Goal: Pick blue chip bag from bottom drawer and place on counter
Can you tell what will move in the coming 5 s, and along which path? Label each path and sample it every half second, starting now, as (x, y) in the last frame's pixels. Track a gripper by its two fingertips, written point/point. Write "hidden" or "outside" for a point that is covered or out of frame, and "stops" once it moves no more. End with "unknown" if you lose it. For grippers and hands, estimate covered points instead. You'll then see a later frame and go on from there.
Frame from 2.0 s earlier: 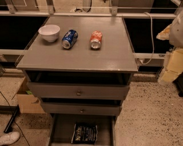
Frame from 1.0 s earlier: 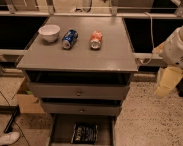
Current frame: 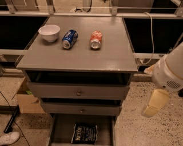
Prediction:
gripper with yellow fingers: (146, 115)/(144, 71) (138, 127)/(137, 84) (135, 131)/(135, 88) (130, 141)/(131, 99) (124, 145)/(125, 110) (120, 145)/(124, 111) (111, 145)/(119, 114) (110, 145)/(118, 116) (106, 145)/(115, 120) (103, 145)/(111, 123) (101, 145)/(109, 125)

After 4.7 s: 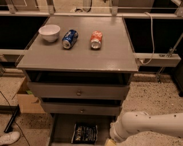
gripper with yellow fingers: (102, 145)/(110, 124) (100, 145)/(109, 125) (98, 145)/(108, 125) (97, 145)/(106, 126) (95, 145)/(104, 126) (94, 145)/(102, 126) (93, 145)/(100, 126) (92, 145)/(98, 126) (91, 145)/(97, 125) (89, 145)/(95, 126) (87, 145)/(91, 126)

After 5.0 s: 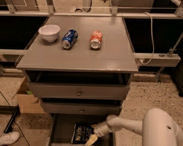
blue chip bag: (85, 133) (85, 133) (85, 133) (85, 133) (85, 133) (82, 137) (82, 140) (82, 141) (82, 142) (82, 141) (83, 139)
gripper with yellow fingers: (87, 145)/(91, 126) (85, 143)/(90, 124) (85, 143)/(90, 124) (87, 145)/(92, 126) (87, 145)/(92, 128) (87, 142)/(90, 131) (87, 139)/(88, 134) (88, 137)/(88, 135) (88, 137)/(88, 135) (87, 137)/(87, 135) (86, 135)/(87, 133)

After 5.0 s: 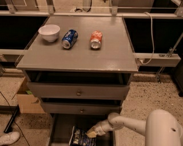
blue chip bag: (83, 139) (85, 138) (86, 137) (89, 136) (91, 133) (93, 131) (96, 130) (99, 130) (103, 124) (109, 116) (112, 109)
gripper with yellow fingers: (86, 135)/(87, 133) (88, 134)/(88, 132) (90, 133)/(90, 131) (92, 133)/(92, 131) (95, 131)/(95, 129) (97, 129)/(98, 127) (100, 129)/(101, 127) (104, 129)/(105, 126) (109, 124)/(109, 120) (114, 116)/(115, 112) (118, 108)/(119, 104)

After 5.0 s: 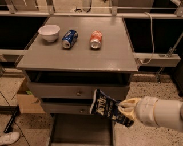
blue chip bag: (112, 109) (116, 91) (116, 80) (115, 72) (117, 58) (119, 44) (115, 41) (111, 42) (108, 44) (105, 46) (102, 49)
gripper with yellow fingers: (118, 108)/(119, 104) (123, 90)/(124, 86) (123, 78)/(124, 74) (122, 69)/(123, 65) (124, 54)/(125, 51) (125, 38)/(126, 34) (122, 34)/(123, 31) (118, 36)/(119, 33) (114, 37)/(115, 35) (111, 39)/(111, 36) (109, 41)/(110, 38)

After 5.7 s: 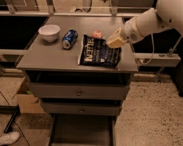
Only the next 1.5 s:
gripper with yellow fingers: (106, 44)/(107, 41) (106, 44)/(107, 41) (107, 51)/(111, 35) (107, 58)/(114, 29)

